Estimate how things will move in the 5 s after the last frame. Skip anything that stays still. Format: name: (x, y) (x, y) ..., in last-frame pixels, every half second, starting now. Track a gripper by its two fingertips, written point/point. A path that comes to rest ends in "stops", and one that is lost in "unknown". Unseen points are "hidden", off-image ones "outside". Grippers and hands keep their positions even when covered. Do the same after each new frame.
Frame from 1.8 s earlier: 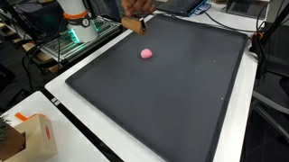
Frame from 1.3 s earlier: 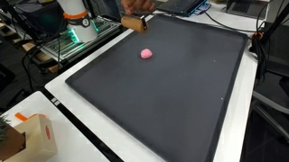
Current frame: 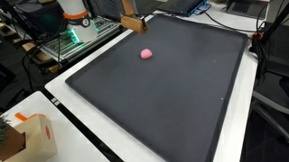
wooden roller: (133, 19) (133, 20) (133, 22) (135, 29) (135, 40) (133, 48) (134, 53) (136, 56) (140, 55) (145, 55) (150, 52)
gripper: outside outside outside (120, 10)/(129, 0) (122, 32)/(128, 21) (119, 44)/(124, 32) (120, 52)/(125, 40) (121, 55)/(126, 43) (124, 54)/(129, 42) (133, 53)/(138, 41) (143, 45)/(148, 34)

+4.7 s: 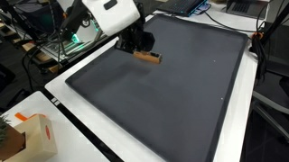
wooden roller: (146, 55) (151, 51) (157, 43) (157, 40) (157, 37) (158, 31) (156, 23) (153, 24) (154, 24) (156, 25) (157, 26)
gripper: (137, 51)/(142, 39) (146, 41)/(151, 31) (155, 29)/(160, 21) (154, 24)/(159, 17) (155, 23)/(160, 17) (161, 7)/(166, 5) outside (161, 2)/(164, 5) (161, 2)/(165, 5) (164, 4)/(168, 7) (164, 7)/(169, 11)

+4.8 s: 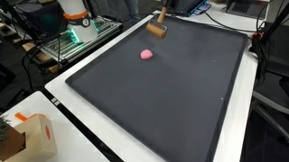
wooden roller: (158, 26) (157, 26) (158, 27) (160, 28) (161, 29) (164, 29) (165, 31) (162, 32) (159, 34) (158, 33) (159, 28)
gripper: (164, 6)/(169, 9) (164, 7)/(169, 12) (166, 9)/(171, 14) (168, 10)/(173, 15) (169, 10)/(174, 15) (171, 11)/(176, 16) (174, 12)/(181, 16) (172, 15)/(180, 17) (164, 16)/(173, 16) (158, 14)/(167, 14) (159, 14)/(167, 14)

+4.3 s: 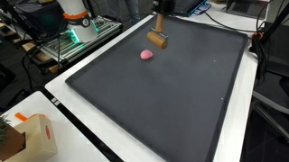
wooden roller: (158, 35) (158, 30) (159, 26) (159, 21) (149, 14) (148, 14) (147, 18) (148, 30) (149, 39) (148, 42) (148, 44)
gripper: (158, 13)/(166, 13) (158, 15)/(167, 15) (160, 10)/(168, 9) outside outside outside outside (150, 12)/(150, 9) (151, 23)/(151, 20) (150, 28)/(150, 24) (149, 30)/(149, 26)

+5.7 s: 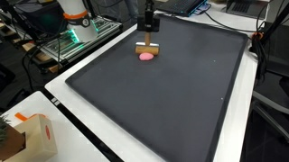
wooden roller: (147, 46) (148, 48) (148, 49) (148, 50) (148, 51) (147, 54) (145, 58) (143, 63) (145, 60) (148, 56) (149, 54)
pink dough: (146, 56) (146, 57) (146, 57) (146, 58) (146, 59) (145, 60) (144, 62) (144, 63) (145, 63) (146, 61) (147, 60)
gripper: (149, 32)/(149, 28) (150, 34)/(150, 29) (150, 35)/(151, 30) (150, 36)/(151, 32) (150, 37)/(151, 33) (149, 38)/(150, 34) (147, 42)/(148, 38) (143, 48)/(146, 43) (147, 45)/(149, 40) (151, 41)/(151, 36) (153, 40)/(152, 34)

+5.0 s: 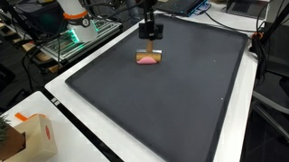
wooden roller: (149, 54) (151, 53) (155, 50) (158, 50) (165, 48) (166, 48) (164, 50) (159, 51) (151, 52) (140, 51) (131, 49)
pink dough: (147, 60) (148, 59) (152, 56) (154, 56) (161, 54) (163, 54) (162, 56) (158, 56) (156, 56) stops
gripper: (153, 40)/(152, 34) (155, 39)/(154, 33) (159, 37)/(157, 32) (162, 36)/(160, 31) (168, 33)/(165, 29) (173, 31)/(170, 27) (168, 35)/(165, 30) (158, 36)/(156, 32) (151, 37)/(149, 33) (140, 38)/(139, 33) (132, 30)/(132, 26)

